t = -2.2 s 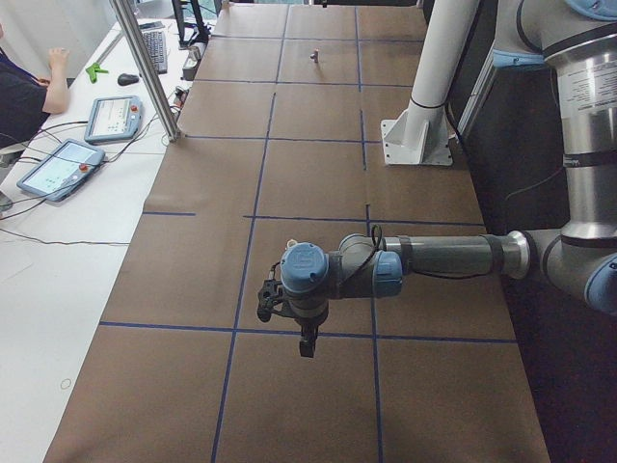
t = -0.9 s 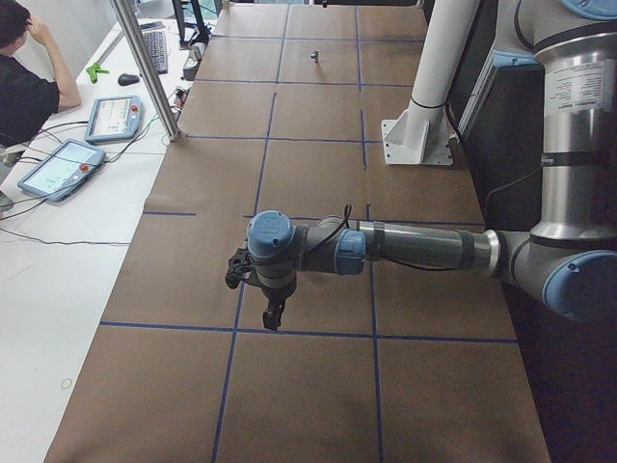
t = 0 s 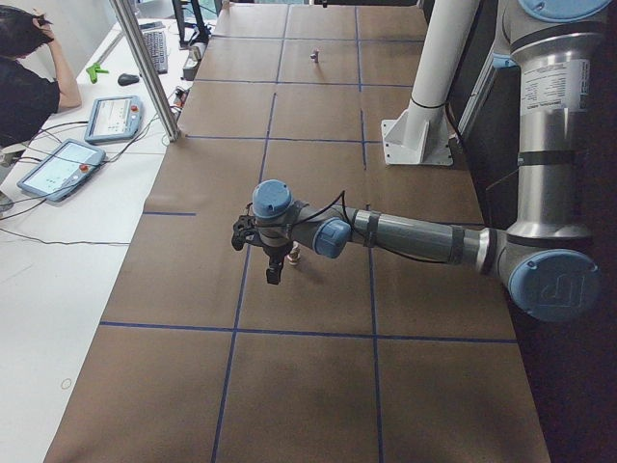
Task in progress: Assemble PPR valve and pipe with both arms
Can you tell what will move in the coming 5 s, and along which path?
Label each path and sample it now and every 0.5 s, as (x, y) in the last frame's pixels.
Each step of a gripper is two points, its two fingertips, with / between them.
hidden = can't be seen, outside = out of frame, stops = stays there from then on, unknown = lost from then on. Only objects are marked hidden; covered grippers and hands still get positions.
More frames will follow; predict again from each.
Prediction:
white PPR valve with brass ends: (293, 253) (293, 253) (293, 253) (293, 253) (293, 253) (293, 223) (294, 193) (296, 168) (298, 142) (299, 129) (300, 129)
robot's left gripper: (277, 280)/(284, 252) (284, 266)/(287, 241) (289, 261)/(292, 237) (291, 259)/(295, 237) (294, 254)/(295, 242) (293, 230)/(294, 222) (303, 179)/(301, 172) (308, 137)/(305, 131) (303, 126)/(299, 121) stops

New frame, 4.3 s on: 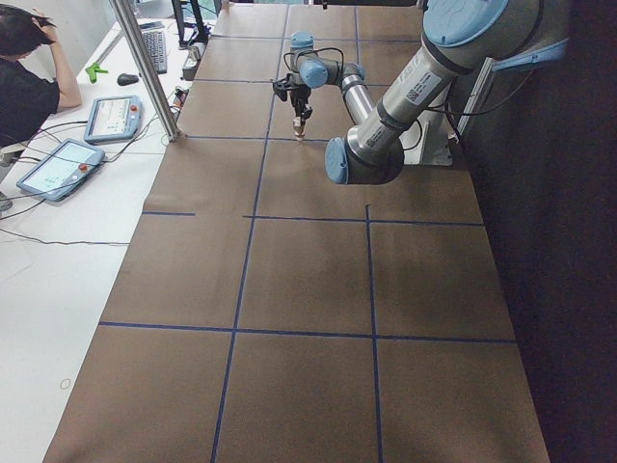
robot's left gripper: (304, 126)/(300, 121) (305, 128)/(301, 123) (305, 128)/(297, 117) (307, 137)/(302, 122) (301, 172)/(306, 155) (292, 226)/(302, 206) (295, 296)/(303, 267) (302, 332)/(308, 298) stops
robot's right gripper: (328, 15)/(323, 8) (328, 15)/(324, 9) (328, 15)/(324, 9) (326, 15)/(322, 9) (321, 17)/(316, 11) (317, 18)/(311, 12) (310, 23)/(304, 16) (307, 37)/(303, 30) (318, 54)/(313, 46) (323, 63)/(317, 54) (321, 63)/(317, 59)

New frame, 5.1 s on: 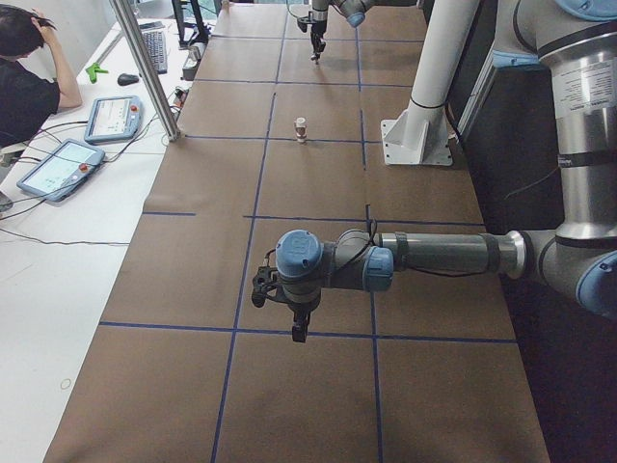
small metal pipe fitting: (315, 56) (310, 54) (306, 57) (304, 75) (302, 93) (301, 104) (301, 109) (301, 111) stops
robot's right gripper: (320, 63)/(318, 60) (317, 59)/(315, 56) (306, 59)/(304, 57) (304, 78)/(302, 76) (306, 95)/(304, 92) (304, 111)/(302, 107) (304, 114)/(302, 110) (302, 115)/(300, 111) (302, 117)/(300, 113) stops

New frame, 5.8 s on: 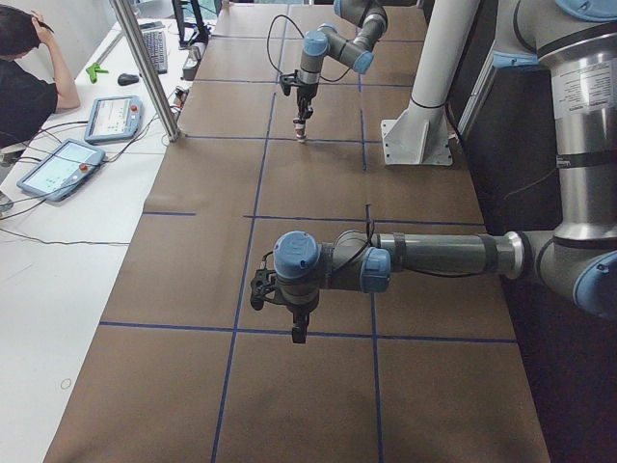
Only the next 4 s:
robot's left gripper: (302, 336)/(306, 301) (302, 335)/(306, 301) (301, 335)/(306, 301) (301, 336)/(306, 301) (302, 337)/(307, 303) (303, 341)/(308, 307) (307, 345)/(311, 311) stops
robot's right gripper: (303, 126)/(302, 122) (305, 128)/(300, 117) (306, 126)/(300, 113) (295, 108)/(290, 98) (285, 81)/(279, 72) (288, 49)/(279, 42) (308, 23)/(299, 17) (323, 13)/(318, 6) (325, 13)/(320, 6)

